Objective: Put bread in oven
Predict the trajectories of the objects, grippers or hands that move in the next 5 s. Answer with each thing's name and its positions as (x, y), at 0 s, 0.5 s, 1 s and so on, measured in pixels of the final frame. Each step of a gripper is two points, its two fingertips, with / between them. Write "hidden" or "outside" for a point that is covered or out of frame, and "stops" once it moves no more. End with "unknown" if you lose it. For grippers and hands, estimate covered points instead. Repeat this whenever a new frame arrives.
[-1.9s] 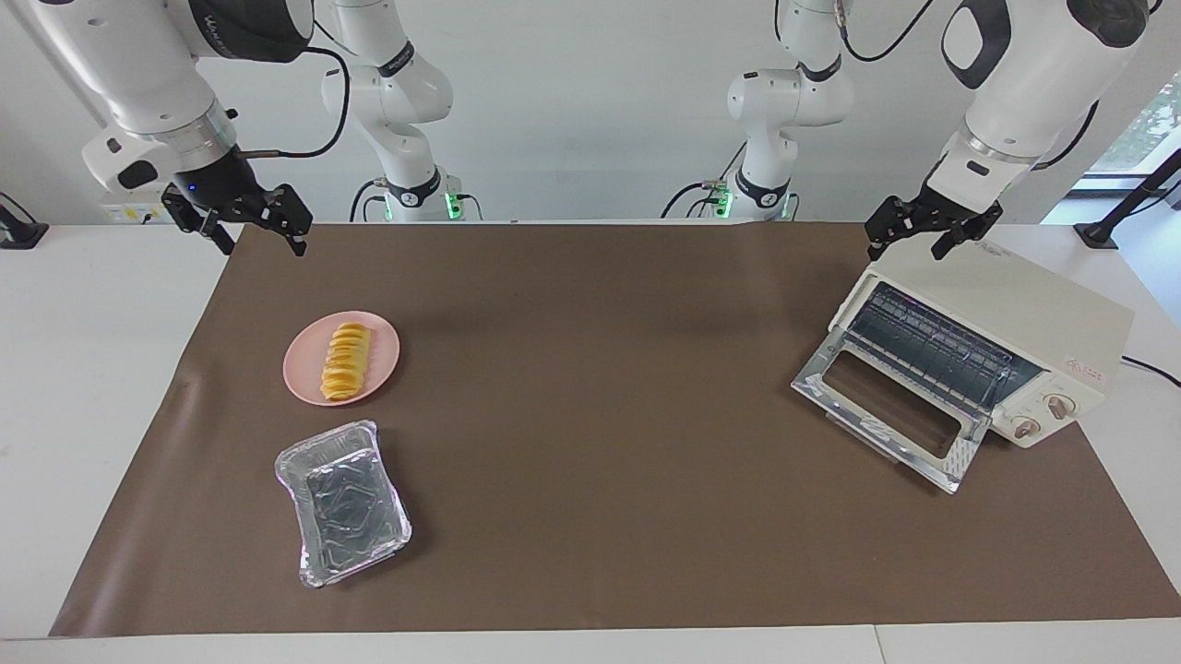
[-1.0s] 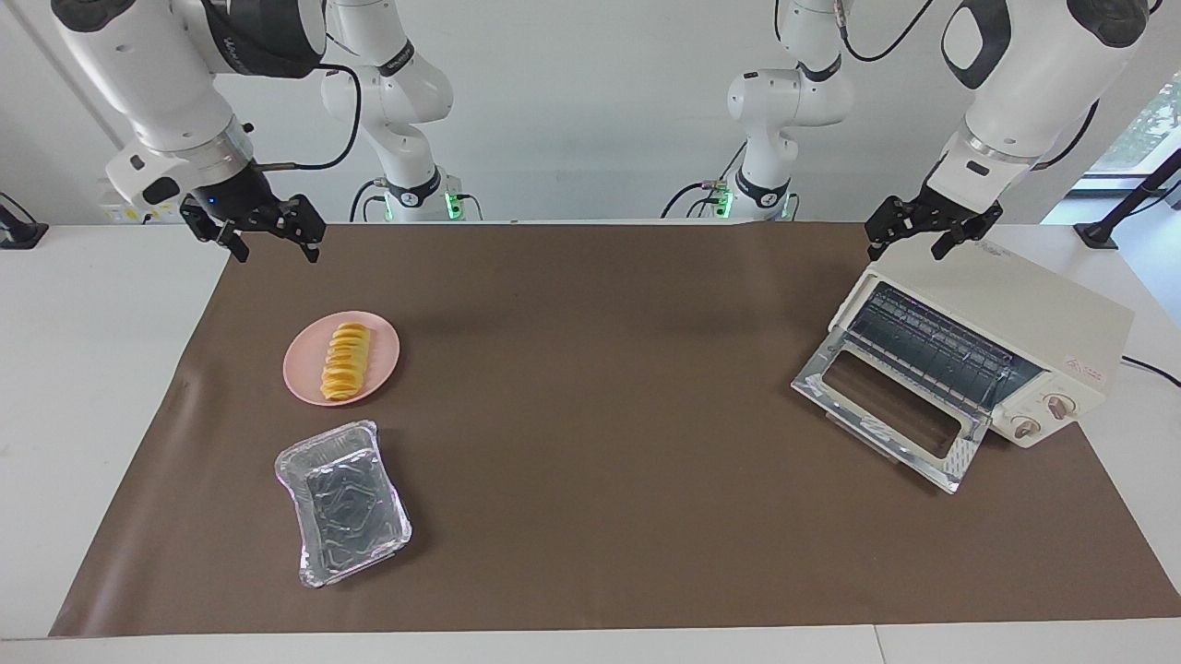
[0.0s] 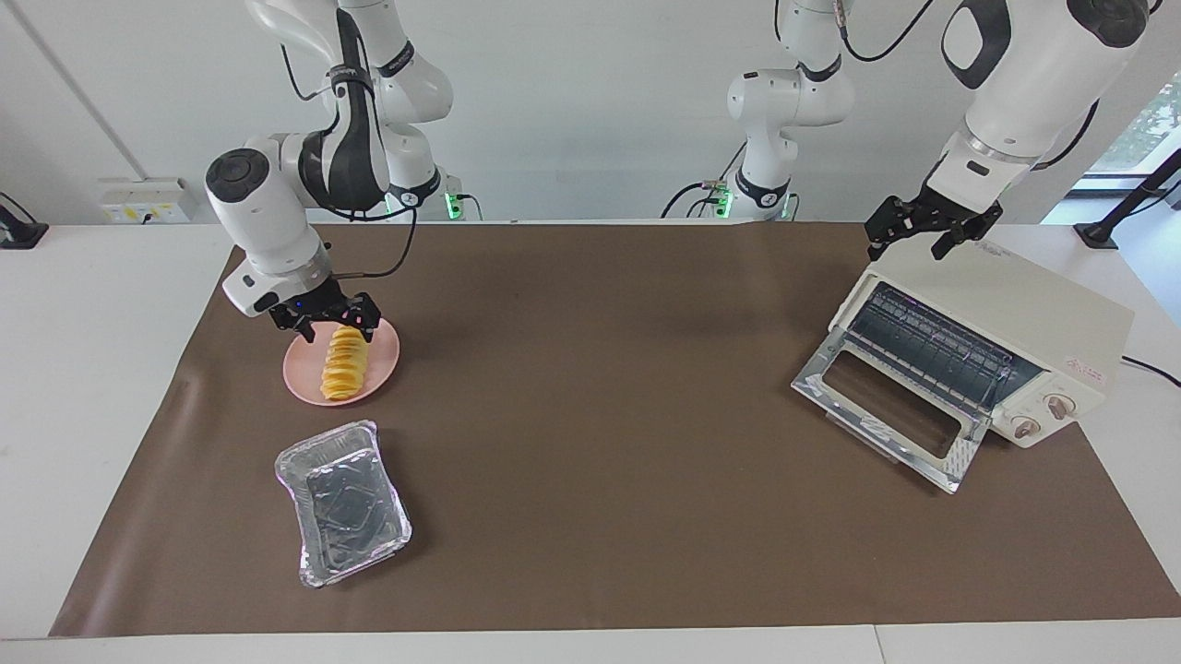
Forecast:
yellow ridged bread: (345, 360) (345, 360) (345, 360) (343, 363) (341, 361) (318, 359) (310, 391) (311, 442) (313, 491) (329, 504) (343, 509)
robot's right gripper: (314, 340)/(367, 340) (323, 354)/(374, 355) (321, 353)/(368, 354) (333, 356)/(358, 356) (334, 353)/(351, 354) (304, 336)/(325, 335) (280, 375)/(310, 367) (266, 426)/(299, 417) (293, 480)/(325, 468) (310, 500)/(342, 489) (320, 502)/(354, 490)

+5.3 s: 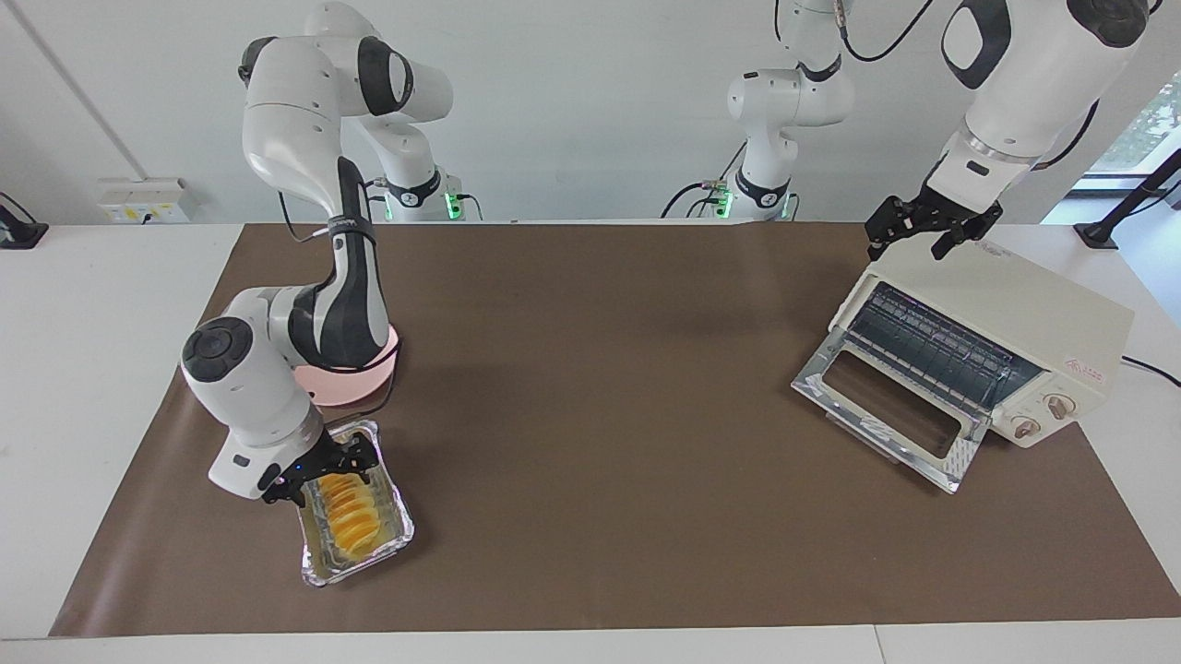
yellow ridged bread: (349, 505) (349, 505) (349, 505) (349, 505) (349, 505) (349, 505) (347, 506) (356, 507) (458, 481) (584, 450) (661, 432)
aluminium foil tray: (345, 502) (345, 502) (345, 502) (345, 502) (345, 502) (344, 502) (343, 502) (354, 504) (460, 478) (591, 444) (673, 425)
robot's right gripper: (304, 501)/(362, 481) (287, 484)/(350, 463) (256, 492)/(318, 469) (267, 511)/(326, 483) (262, 520)/(319, 490) (273, 519)/(318, 494) (283, 516)/(311, 500) (303, 511)/(305, 510) (389, 484)/(391, 483) (537, 443)/(538, 442) (624, 427)/(625, 427)

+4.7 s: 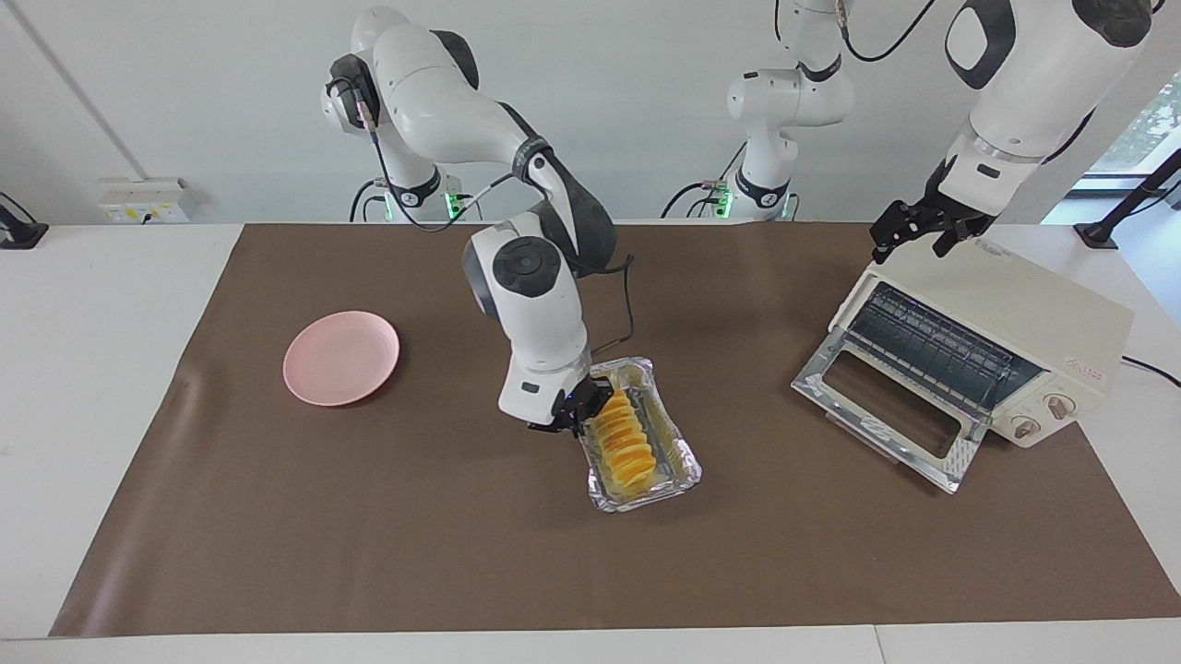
yellow ridged bread: (624, 441) (679, 428) (722, 418) (738, 410) (734, 417) (718, 419) stops
aluminium foil tray: (633, 433) (692, 421) (738, 411) (753, 403) (748, 411) (733, 417) stops
robot's left gripper: (883, 259)/(939, 252) (883, 259)/(939, 252) (884, 259)/(940, 252) (884, 260)/(941, 252) (885, 260)/(941, 253) (886, 266)/(943, 258) (863, 307)/(918, 296) (791, 401)/(842, 379) (691, 455)/(738, 431) (677, 454)/(722, 432) (681, 452)/(715, 435)
robot's right gripper: (573, 434)/(575, 434) (646, 419)/(647, 419) (682, 415)/(683, 414) (698, 405)/(699, 404) (694, 414)/(697, 412) (679, 423)/(699, 416) (623, 411)/(677, 391) (437, 391)/(503, 374) (293, 312)/(361, 306) (245, 273)/(309, 272) (218, 275)/(281, 276)

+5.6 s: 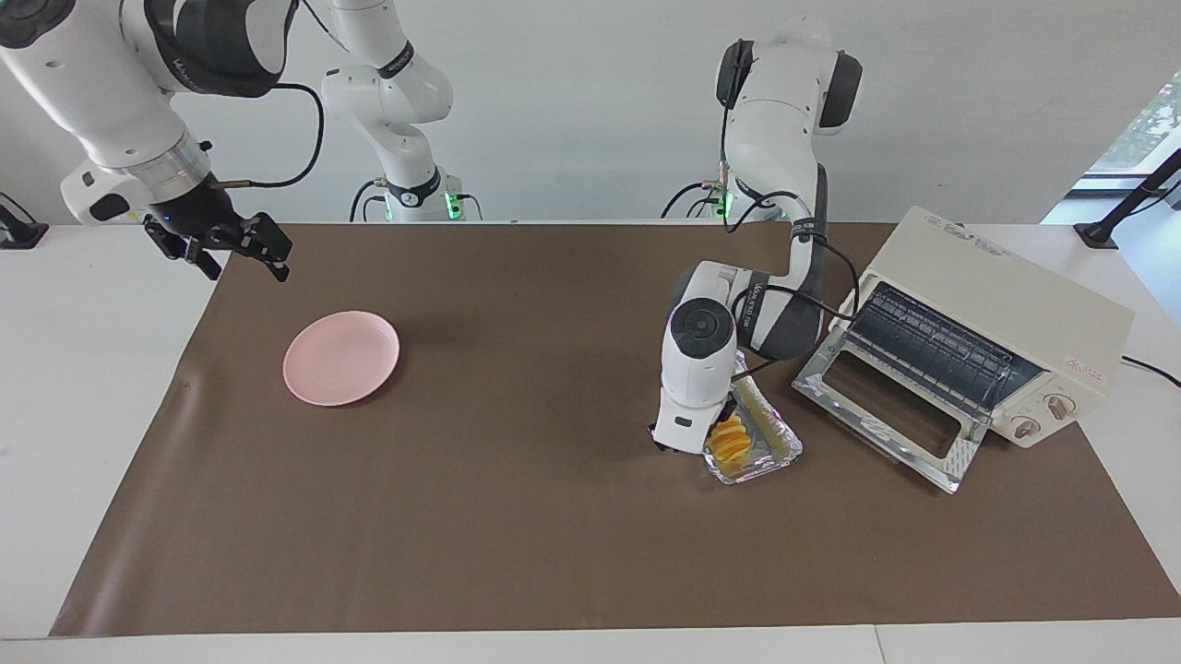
yellow ridged bread: (718, 419) (716, 420) (751, 421) (810, 407) (862, 395) (898, 391) (912, 390) (913, 382) (917, 365) stops
aluminium foil tray: (733, 417) (731, 419) (766, 417) (823, 401) (875, 390) (910, 384) (924, 383) (925, 374) (928, 361) stops
robot's left gripper: (677, 448)/(706, 434) (693, 439)/(695, 439) (729, 438)/(730, 438) (800, 426)/(801, 425) (859, 425)/(859, 424) (894, 423)/(895, 422) (909, 417)/(910, 417) (907, 408)/(907, 407) (911, 388)/(911, 388) stops
robot's right gripper: (217, 275)/(280, 277) (216, 274)/(279, 281) (256, 274)/(323, 275) (247, 273)/(314, 274) (247, 272)/(313, 273) (242, 261)/(309, 262) stops

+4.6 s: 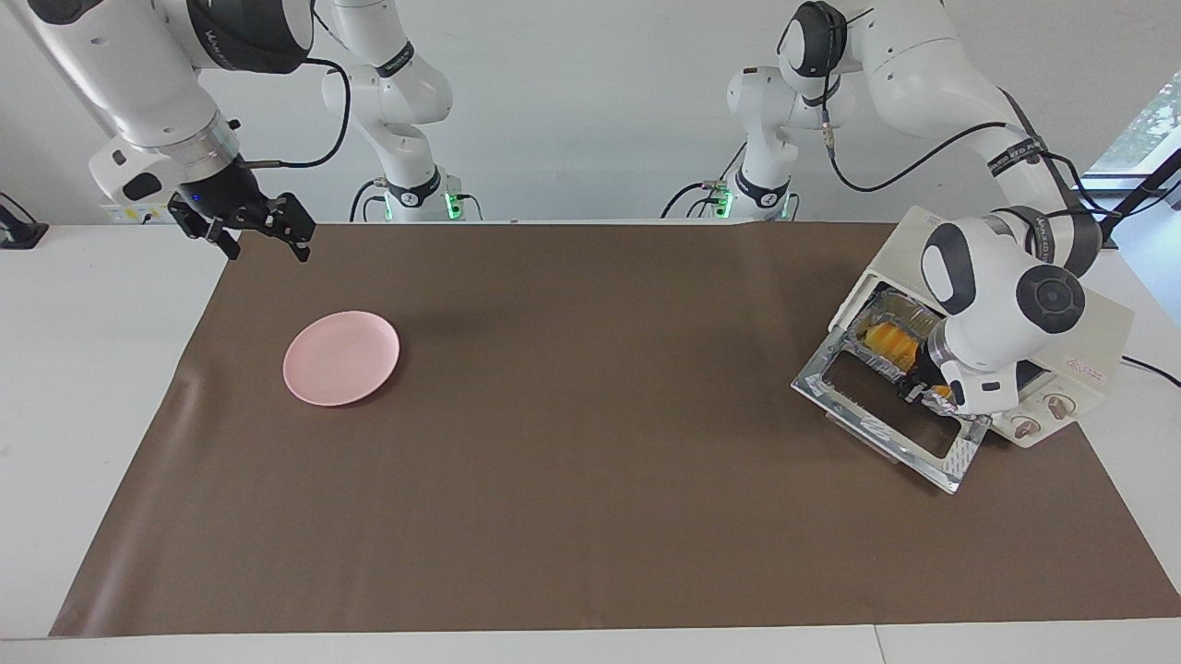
yellow ridged bread: (913, 361) (914, 358) (919, 353) (923, 350) (926, 350) (929, 350) stops
robot's left gripper: (905, 386)/(906, 385) (905, 382)/(906, 382) (912, 379)/(912, 378) (915, 375)/(915, 375) (917, 378)/(917, 377) (921, 379)/(922, 378) (920, 384)/(930, 371) (914, 398)/(945, 359) (916, 398)/(949, 360) (916, 396)/(951, 358) (915, 384)/(953, 345)

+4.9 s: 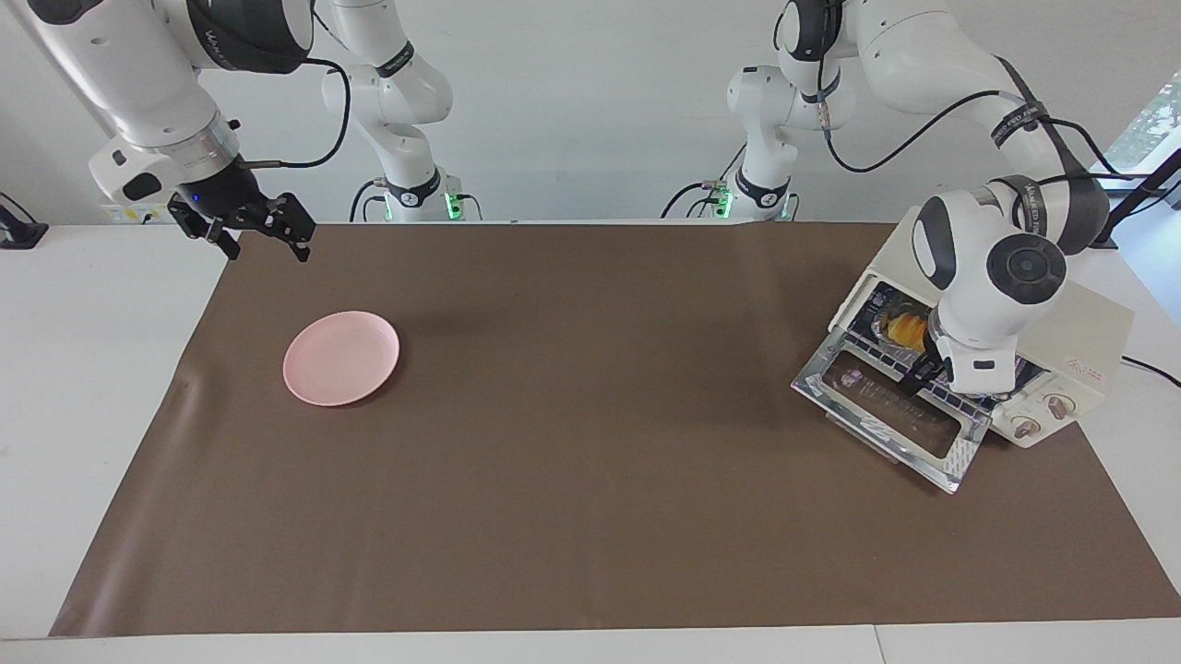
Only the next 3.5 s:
robot's left gripper: (913, 386)/(951, 348) (939, 357)/(982, 320) (966, 295)/(1018, 266) (943, 261)/(995, 241) (930, 244)/(987, 237) (918, 265)/(974, 260) (909, 269)/(966, 267) (903, 268)/(961, 267)

